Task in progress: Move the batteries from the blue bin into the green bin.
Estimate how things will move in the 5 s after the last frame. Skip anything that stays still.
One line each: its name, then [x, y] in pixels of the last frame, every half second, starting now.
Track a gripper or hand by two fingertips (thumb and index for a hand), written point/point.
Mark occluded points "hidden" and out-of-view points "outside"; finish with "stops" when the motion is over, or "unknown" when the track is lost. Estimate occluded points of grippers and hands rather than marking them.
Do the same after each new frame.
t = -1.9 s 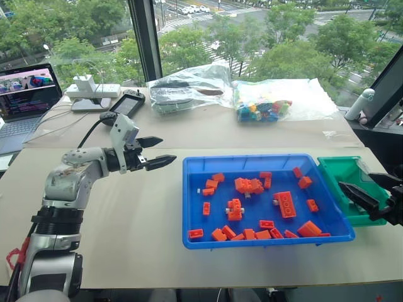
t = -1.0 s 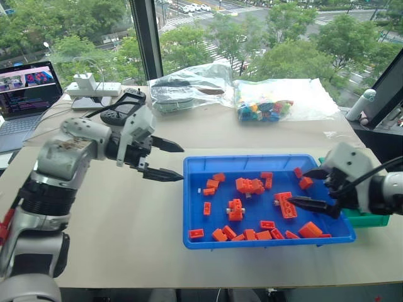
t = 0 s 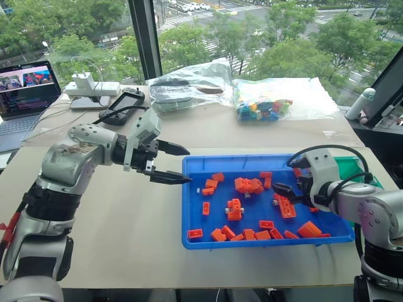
gray battery: [282, 201] [284, 203] [286, 204] [286, 204] [285, 203] [286, 203] [300, 189] [359, 144] [366, 185] hidden hidden
long red brick: [285, 204] [287, 204] [303, 187] [305, 186] [303, 188] [303, 188] [304, 189] [308, 191] [303, 187] stops
left gripper: [190, 154]/[192, 180] [191, 154]/[193, 180] [192, 154]/[194, 179] [193, 153]/[196, 179] [194, 153]/[196, 180] [194, 155]/[196, 181] [195, 154]/[197, 180] [199, 150]/[201, 177] [204, 148]/[206, 174] [199, 148]/[202, 174] [196, 151]/[200, 177]
right gripper: [290, 164]/[272, 185] [286, 174]/[276, 195] [300, 171]/[293, 184] [298, 167]/[281, 181] [285, 191]/[268, 209] [289, 192]/[273, 209] [301, 183]/[289, 193] [356, 143]/[348, 147] [356, 176]/[345, 181] [314, 145]/[292, 164] [288, 158]/[276, 179]

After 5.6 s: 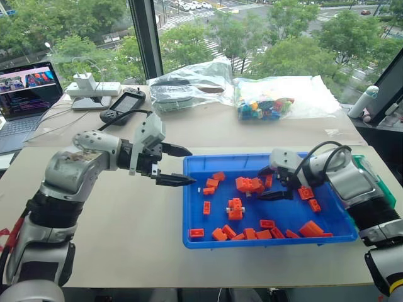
gray battery: [247, 190] [246, 189] [244, 189] [244, 189] [244, 189] [247, 189] [244, 188] [244, 188] [244, 188] [247, 186] [346, 147]
long red brick: [303, 187] [303, 187] [303, 187] [303, 187] [303, 187] [303, 187] [306, 183] [306, 183] [306, 183] [306, 183] [311, 183]
large red block assembly: [249, 185] [248, 185] [246, 186] [246, 186] [246, 186] [258, 172] [293, 186] [293, 186] [293, 186] [293, 186] [298, 189]
left gripper: [193, 155]/[196, 181] [195, 155]/[198, 181] [199, 154]/[201, 180] [195, 157]/[198, 182] [191, 157]/[195, 184] [190, 156]/[195, 182] [195, 155]/[199, 181] [190, 156]/[194, 183] [184, 158]/[190, 185] [186, 158]/[191, 185] [195, 154]/[200, 181]
right gripper: [258, 174]/[257, 198] [270, 172]/[267, 191] [287, 169]/[281, 181] [257, 170]/[251, 193] [254, 180]/[251, 197] [265, 169]/[261, 182] [312, 167]/[303, 191] [278, 172]/[272, 195] [245, 176]/[240, 198] [247, 178]/[243, 194] [349, 140]/[332, 155]

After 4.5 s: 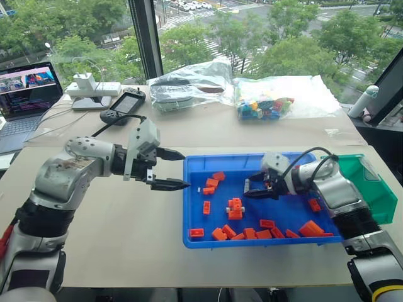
gray battery: [247, 186] [346, 147] hidden hidden hidden hidden hidden hidden hidden hidden hidden
small red brick: [237, 205] [237, 205] [237, 205] [237, 205] [237, 205] [242, 193] [247, 181] [284, 177] hidden [284, 178] [284, 178]
left gripper: [186, 158]/[191, 185] [195, 154]/[200, 181] [197, 155]/[201, 180] [197, 155]/[202, 181] [198, 155]/[202, 181] [196, 156]/[200, 182] stops
right gripper: [247, 178]/[243, 194] [349, 140]/[332, 155] [325, 156]/[312, 175] [282, 169]/[274, 192] [244, 182]/[241, 209] [245, 179]/[241, 198] [246, 176]/[242, 187] [270, 169]/[261, 190] [237, 192]/[233, 215] [230, 207]/[229, 220] [232, 206]/[231, 218]

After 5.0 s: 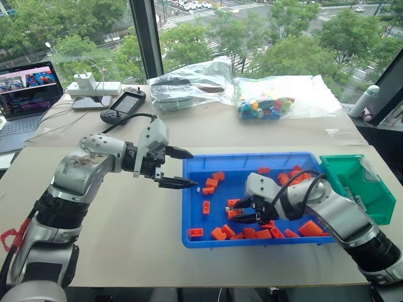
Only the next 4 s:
gray battery: [236, 209] [235, 204] [235, 204] [235, 204] [236, 205] [238, 206] [275, 197] [319, 205] [354, 211]
small red brick: [235, 215] [238, 209] [267, 179] [275, 174] [275, 174] [275, 174] hidden hidden [275, 174]
small red brick: [235, 203] [236, 197] [236, 197] [236, 197] [236, 196] stops
left gripper: [194, 157]/[198, 184] [193, 157]/[198, 184] [193, 158]/[198, 185] [193, 158]/[197, 184] [193, 158]/[197, 184] [193, 157]/[196, 184] [193, 148]/[198, 174] [192, 138]/[201, 163] [181, 131]/[195, 153]
right gripper: [232, 206]/[231, 218] [237, 203]/[236, 211] [267, 171]/[260, 189] [251, 190]/[244, 213] [245, 200]/[240, 217] [244, 206]/[242, 211] [288, 178]/[277, 187] [338, 160]/[316, 175] [368, 162]/[338, 175]
human hand: outside [380, 110]/[376, 112] [315, 84]/[309, 85] [288, 50]/[286, 47] outside outside outside outside outside

